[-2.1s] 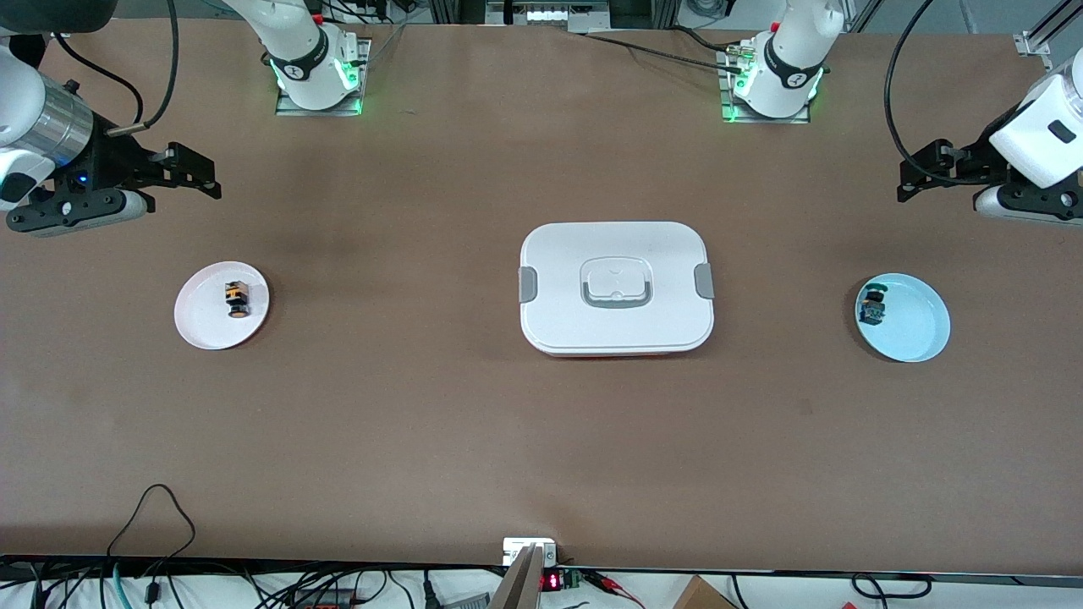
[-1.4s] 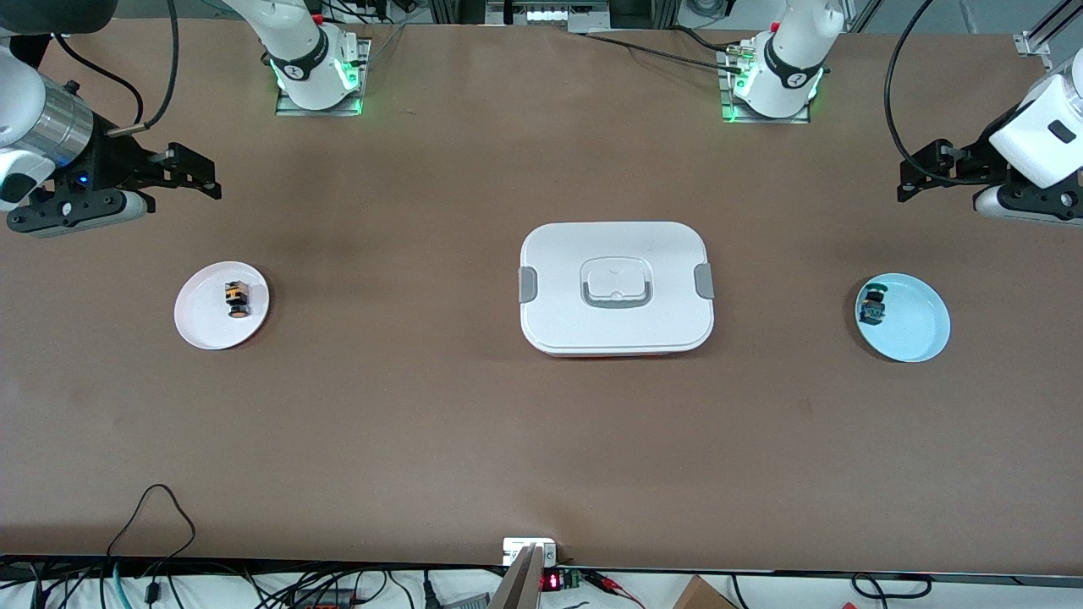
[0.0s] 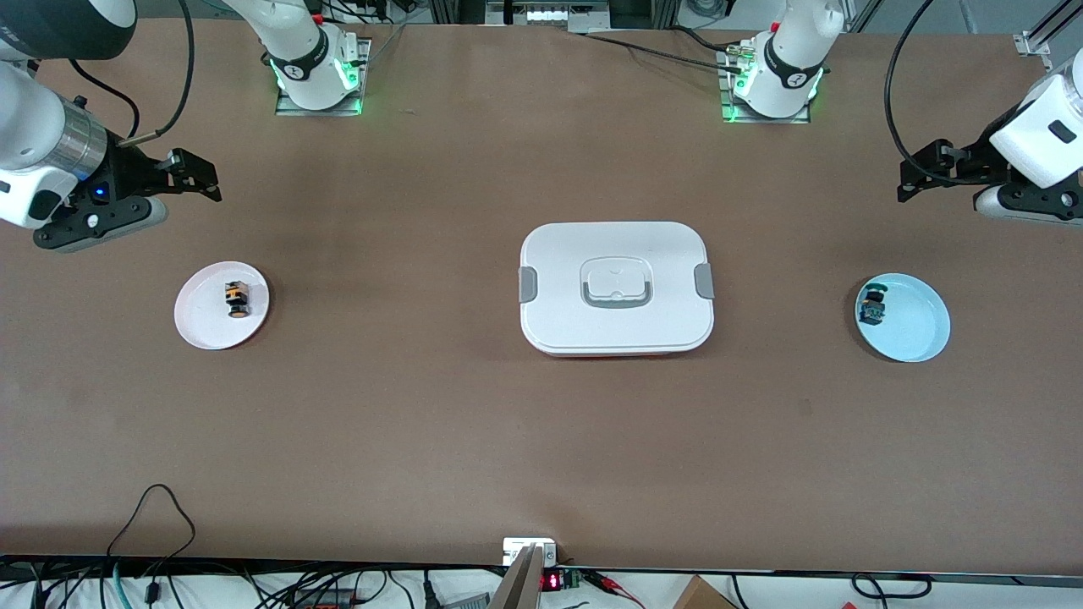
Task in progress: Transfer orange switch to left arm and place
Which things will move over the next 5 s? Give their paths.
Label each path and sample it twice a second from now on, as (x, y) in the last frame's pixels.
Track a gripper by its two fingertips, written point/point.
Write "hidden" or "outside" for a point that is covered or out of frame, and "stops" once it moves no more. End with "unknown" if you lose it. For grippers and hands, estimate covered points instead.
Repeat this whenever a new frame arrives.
robot's right gripper: (155, 216)/(215, 197) (168, 231)/(216, 195) (182, 262)/(214, 218) (201, 283)/(214, 237) (223, 300)/(220, 259) (230, 307)/(224, 267) (236, 311)/(230, 271) (235, 313)/(229, 273) (227, 308)/(234, 267) (215, 298)/(238, 260) (223, 311)/(251, 274)

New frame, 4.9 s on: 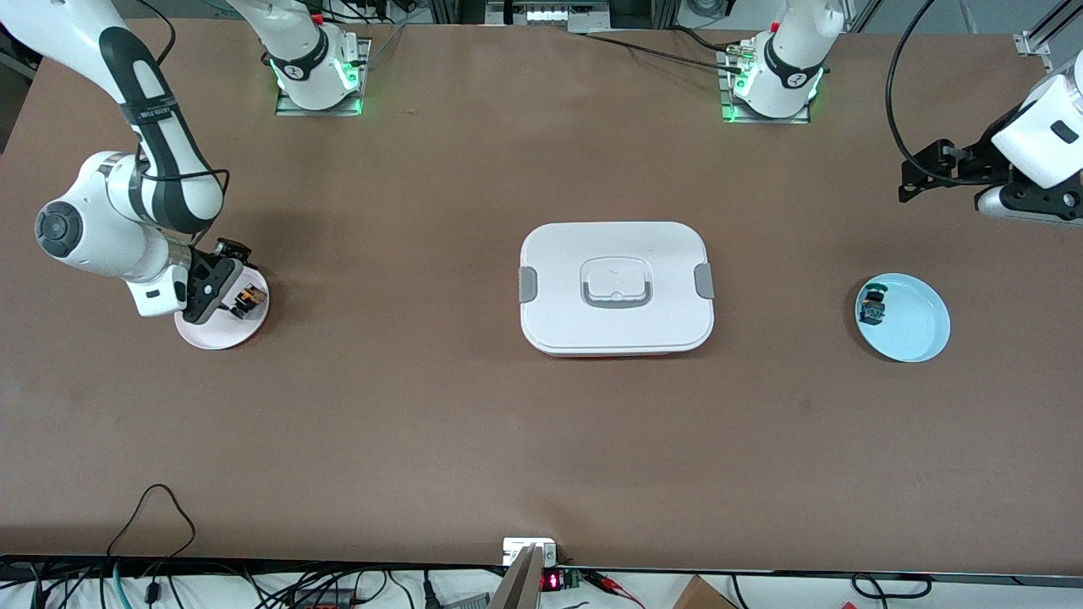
orange and black switch: (247, 301) (247, 301) (247, 301) (247, 301) (247, 301) (247, 301) (246, 301) (232, 297) (227, 290) (314, 275) (443, 244)
robot's right gripper: (224, 304)/(250, 268) (222, 318)/(250, 282) (229, 316)/(257, 282) (229, 317)/(258, 283) (231, 318)/(259, 285) (235, 317)/(259, 288) (236, 316)/(257, 291) (224, 317)/(245, 289) (211, 310)/(230, 277) (316, 295)/(328, 257) (446, 266)/(453, 223)

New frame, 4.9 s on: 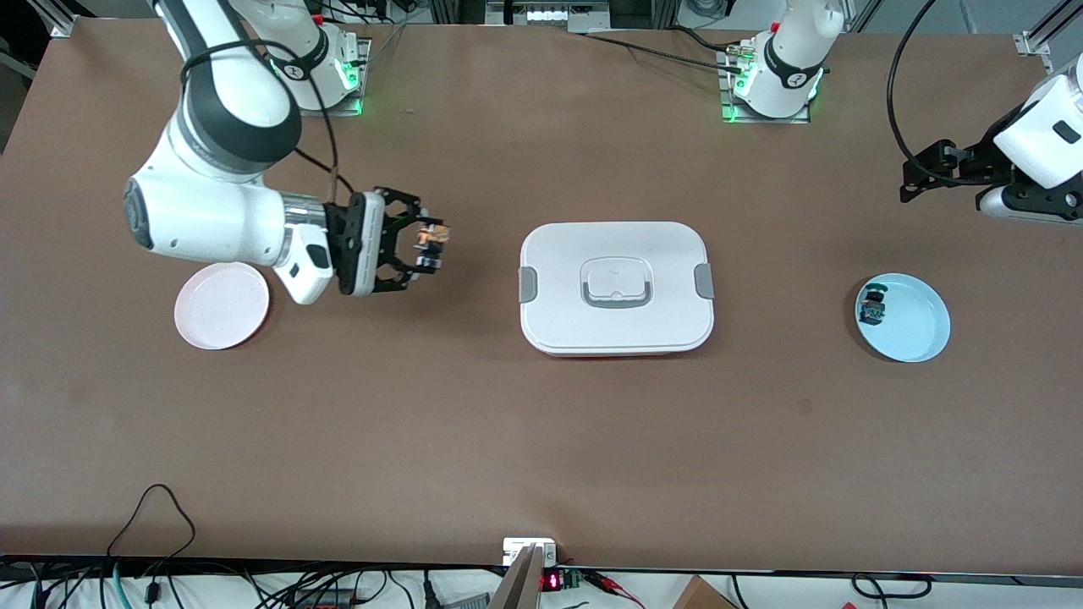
orange and black switch: (431, 247) (532, 215) (612, 187) (640, 198) (658, 199) (663, 198) (664, 197) (665, 196) (674, 197) (685, 198) (726, 216)
robot's left gripper: (904, 196)/(973, 204) (886, 183)/(949, 193) (843, 159)/(891, 172) (856, 159)/(860, 177) (782, 176)/(780, 199) (736, 201)/(722, 220) (684, 195)/(674, 217) (663, 195)/(660, 204) (666, 192)/(662, 201) (686, 195)/(681, 204) (719, 211)/(722, 221)
robot's right gripper: (433, 268)/(441, 225) (534, 243)/(545, 197) (609, 204)/(622, 153) (639, 232)/(648, 181) (657, 232)/(664, 181) (663, 224)/(669, 173) (664, 224)/(670, 173) (664, 224)/(670, 172) (667, 221)/(672, 170) (644, 246)/(654, 177) (584, 268)/(591, 192)

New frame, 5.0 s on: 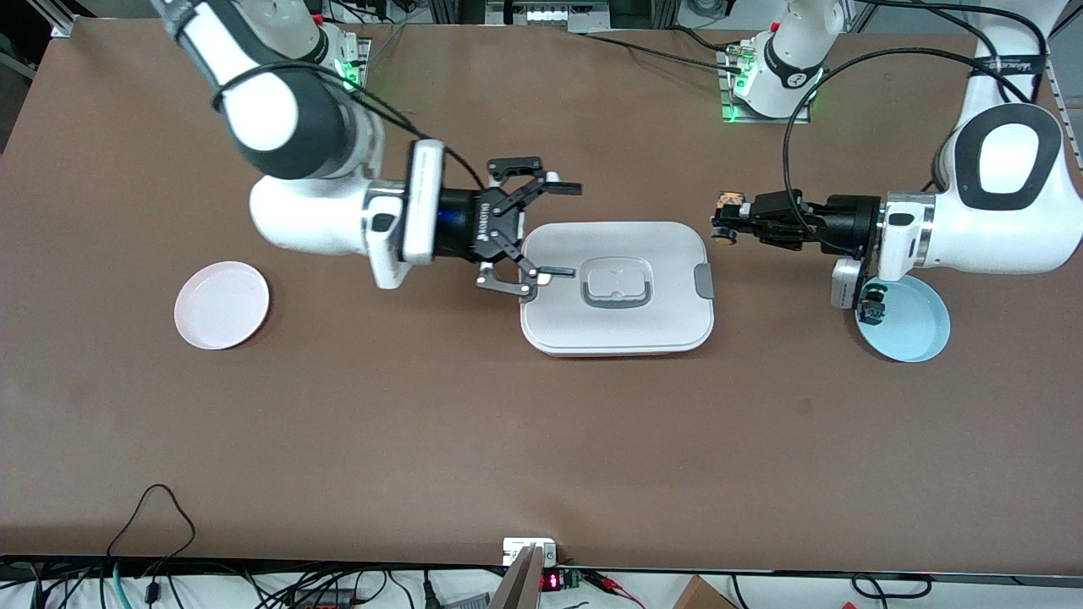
orange and black switch: (728, 217) (775, 246) (825, 276) (876, 306) (922, 333) stops
robot's left gripper: (721, 212)/(724, 222) (775, 242)/(786, 252) (850, 274)/(863, 287) (903, 312)/(912, 329) (922, 323)/(926, 340) (918, 319)/(920, 335) (918, 322)/(919, 337) (914, 318)/(916, 340) (920, 304)/(923, 349) (940, 272)/(959, 319) (901, 261)/(942, 295)
robot's right gripper: (581, 269)/(587, 192) (477, 238)/(468, 165) (373, 202)/(359, 132) (319, 201)/(309, 128) (260, 195)/(253, 124) (153, 192)/(182, 134) (125, 202)/(169, 151) (118, 217)/(187, 194) (134, 226)/(204, 208) (123, 232)/(192, 216) (119, 233)/(186, 215)

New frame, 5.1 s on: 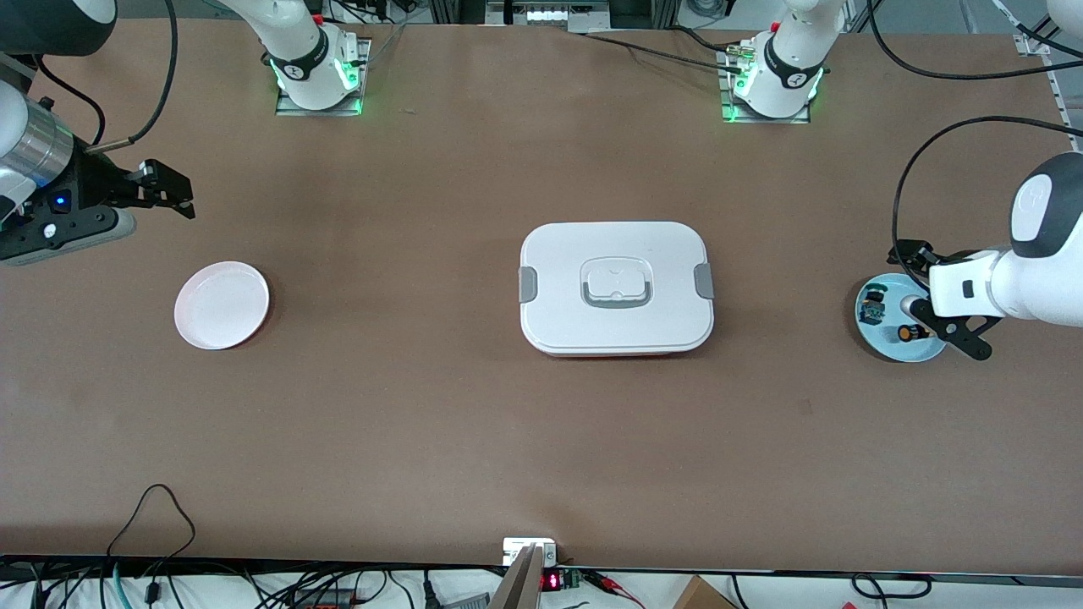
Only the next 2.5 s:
robot's left gripper: (893, 257)/(937, 288) (917, 257)/(972, 274) (920, 249)/(990, 246) (934, 224)/(1005, 227) (924, 217)/(993, 221) (921, 217)/(991, 222)

